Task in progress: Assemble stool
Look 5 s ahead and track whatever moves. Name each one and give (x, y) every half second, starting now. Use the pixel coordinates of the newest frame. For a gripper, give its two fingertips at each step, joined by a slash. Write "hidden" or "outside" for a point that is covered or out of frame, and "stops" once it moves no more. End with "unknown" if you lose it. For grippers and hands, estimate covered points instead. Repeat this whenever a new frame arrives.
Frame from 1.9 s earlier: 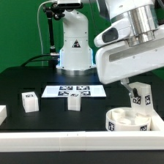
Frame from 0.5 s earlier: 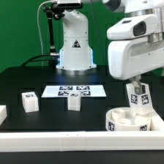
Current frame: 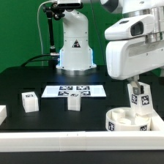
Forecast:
white stool leg: (141, 100) (141, 100) (141, 100) (142, 100) (142, 100) (141, 100) (141, 101) (141, 102) (141, 103) (141, 104) (141, 105)
gripper: (141, 93)/(161, 85) (133, 94)/(154, 87) (130, 97)/(152, 89) (139, 94)/(152, 89) (140, 94)/(152, 90) (136, 94)/(151, 91) (132, 94)/(148, 92) (131, 94)/(146, 92) (131, 93)/(143, 93) (133, 94)/(140, 95) (134, 94)/(138, 96)

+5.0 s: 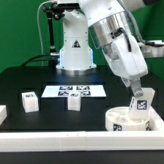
gripper: (134, 94)/(138, 96) (138, 85)/(152, 87) (134, 87)/(158, 84) (133, 86)/outside (132, 88)/(162, 79) (134, 92)/(153, 84) (135, 92)/(146, 86) (139, 94)/(149, 86) (134, 94)/(141, 87) (134, 93)/(140, 87) (145, 93)/(146, 87)

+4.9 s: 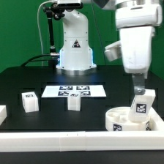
white stool leg: (141, 106) (141, 106) (141, 106) (141, 106) (142, 106) (144, 106) (146, 107) (146, 107) (145, 108) stops
round white stool seat: (128, 121) (128, 121) (128, 121) (127, 121) (128, 122) (128, 122) (129, 124) (130, 125) stops
gripper: (139, 94)/(141, 88) (149, 93)/(150, 85) (142, 95)/(145, 87) (139, 96)/(140, 92) (138, 96)/(140, 92) (137, 96)/(145, 91) (138, 96)/(150, 92) (137, 95)/(152, 93) (137, 94)/(154, 94) (139, 93)/(155, 95) (142, 93)/(155, 95)

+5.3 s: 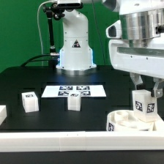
white stool leg: (145, 108) (142, 108) stops
gripper: (143, 92)/(155, 96) (146, 92)/(154, 96) (144, 82)/outside (142, 82)/outside (139, 85)/outside (140, 88)/outside (145, 91)/(159, 82) (148, 92)/(150, 84) (150, 95)/(140, 86) (147, 100)/(136, 91) (145, 104)/(136, 94)

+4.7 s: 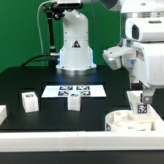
white stool leg: (140, 108) (140, 108) (140, 108) (139, 108) (141, 108) (143, 108) (144, 108) (145, 108) (146, 109) (147, 109) (148, 109)
gripper: (145, 102)/(136, 92) (144, 102)/(139, 96) (143, 102)/(139, 96) (138, 101)/(143, 96) (137, 101)/(147, 97) (136, 101)/(150, 97) (136, 100)/(152, 98) (137, 99)/(154, 99) (139, 99)/(153, 100) (142, 98)/(154, 101) (139, 97)/(159, 102)

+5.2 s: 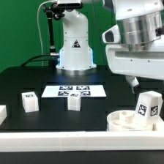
gripper: (139, 95)/(163, 101) (139, 92)/outside (137, 94)/outside (137, 96)/outside (140, 99)/(159, 90) (143, 100)/(153, 90) (147, 100)/(145, 91) (150, 101)/(136, 93) (149, 103)/(135, 95) (154, 105)/(139, 96) (149, 103)/(141, 99)

